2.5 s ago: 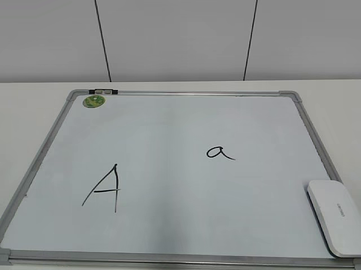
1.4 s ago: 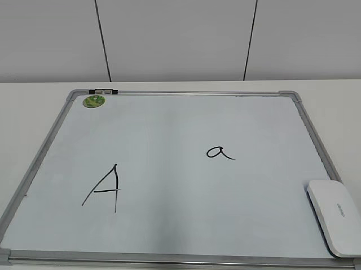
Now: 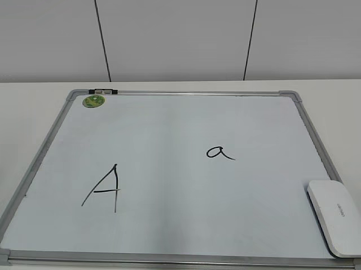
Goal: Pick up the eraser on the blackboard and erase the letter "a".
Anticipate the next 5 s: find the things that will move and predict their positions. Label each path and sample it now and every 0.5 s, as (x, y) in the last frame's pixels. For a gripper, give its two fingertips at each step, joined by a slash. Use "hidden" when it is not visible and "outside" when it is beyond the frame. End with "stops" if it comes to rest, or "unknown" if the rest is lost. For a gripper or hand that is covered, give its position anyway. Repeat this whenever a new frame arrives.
left gripper: outside outside outside (19, 140)/(0, 142) (29, 138)/(6, 141) (37, 142)/(16, 145) (42, 149)/(27, 151) (44, 148)/(31, 150) (45, 148)/(32, 151) (45, 151)/(37, 153) (45, 151)/(38, 154)

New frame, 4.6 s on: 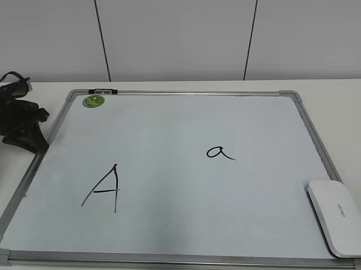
white board eraser: (337, 218) (337, 218) (337, 218) (337, 218) (337, 218) (337, 218) (337, 218) (337, 218) (337, 218) (338, 212) (327, 186)
right gripper: outside outside outside outside outside (331, 209)/(360, 207) (321, 216)/(360, 213) (316, 219)/(360, 214) (317, 219)/(360, 214) (318, 213)/(360, 207) (306, 187)/(349, 179)

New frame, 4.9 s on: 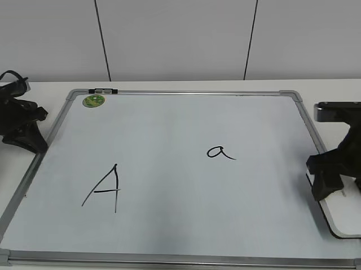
white board eraser: (337, 200) (294, 145) (264, 147) (235, 149) (228, 148) (227, 145) (245, 122) (264, 110) (290, 129) (314, 147) (311, 150)
right gripper: (317, 200)/(360, 192) (274, 147)/(313, 139) (246, 150)/(281, 139) (219, 153)/(248, 138) (213, 152)/(241, 136) (212, 149)/(241, 134) (229, 126)/(260, 113) (248, 114)/(281, 105) (272, 131)/(308, 125) (295, 146)/(333, 145) (292, 137)/(329, 136)

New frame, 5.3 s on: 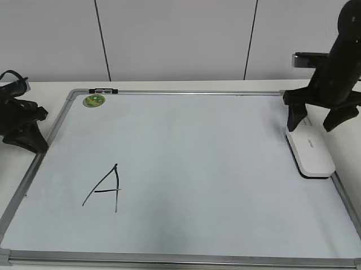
left gripper: (45, 151)/(38, 154) (43, 139)/(29, 142) (24, 103)/(11, 108) (2, 76)/(0, 82) outside outside outside outside outside outside outside
right gripper: (290, 131)/(328, 131) (297, 106)/(334, 106) (308, 80)/(347, 79) (320, 56)/(360, 55) outside outside outside outside outside outside outside

